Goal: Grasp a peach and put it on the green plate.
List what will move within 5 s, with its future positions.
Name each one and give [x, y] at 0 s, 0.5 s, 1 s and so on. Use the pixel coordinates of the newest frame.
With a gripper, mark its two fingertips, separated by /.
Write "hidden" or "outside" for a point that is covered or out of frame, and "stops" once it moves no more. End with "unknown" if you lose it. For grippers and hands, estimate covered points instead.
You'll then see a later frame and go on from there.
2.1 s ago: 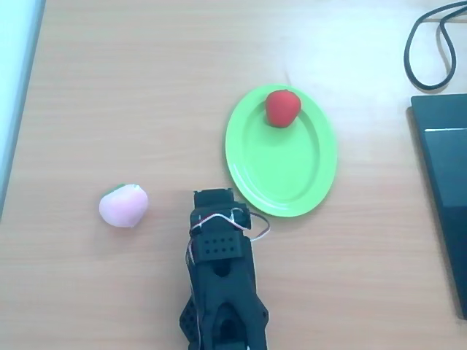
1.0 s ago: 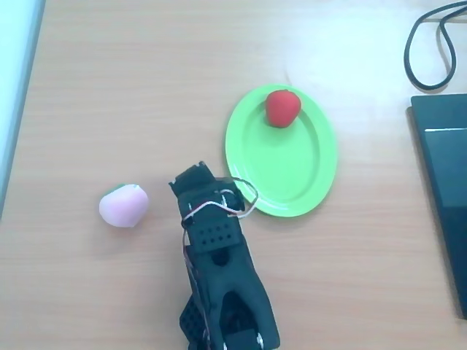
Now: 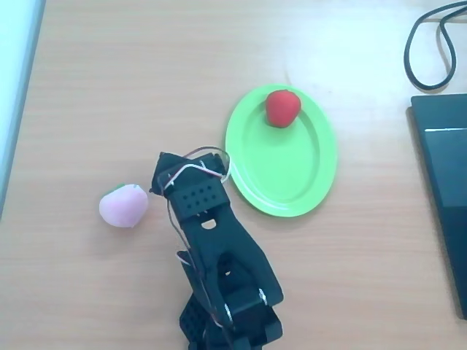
pink peach: [123, 206] [123, 206] [123, 206] [123, 206] [121, 207] [123, 206] [123, 205] [126, 202] [131, 186] [159, 157] [195, 139]
black robot gripper: [169, 182]/[176, 185] [140, 190]/[167, 190] [126, 192]/[160, 190] [107, 203]/[147, 199] [99, 205]/[143, 201] [100, 206]/[145, 201] [103, 206]/[145, 201] [107, 203]/[147, 199] [111, 184]/[153, 186] [142, 149]/[179, 165] [183, 123]/[208, 153]

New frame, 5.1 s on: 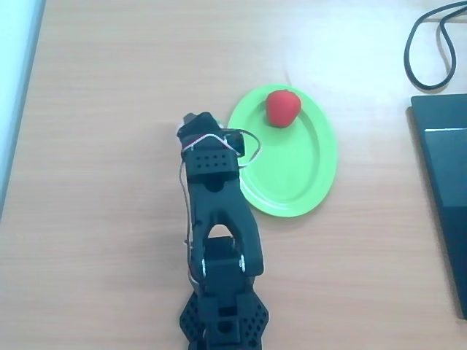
pink peach: [202, 136] [238, 132] [260, 133] hidden hidden hidden hidden hidden [271, 150] stops
black robot gripper: [191, 119]/[214, 152] [233, 112]/[242, 151] [263, 116]/[262, 158] [271, 125]/[265, 166] [275, 129]/[265, 169] [275, 124]/[265, 168] [272, 119]/[264, 165] [259, 128]/[254, 166] [239, 151]/[237, 172] [227, 176]/[227, 183] [229, 193]/[228, 199]

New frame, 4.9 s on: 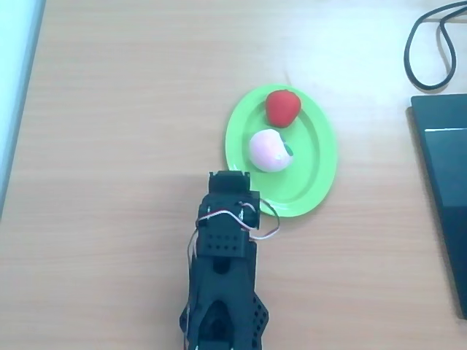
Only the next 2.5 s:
black robot gripper: [229, 191]/[228, 197] [227, 201]/[226, 206] [222, 205]/[224, 210] [218, 210]/[221, 214] stops

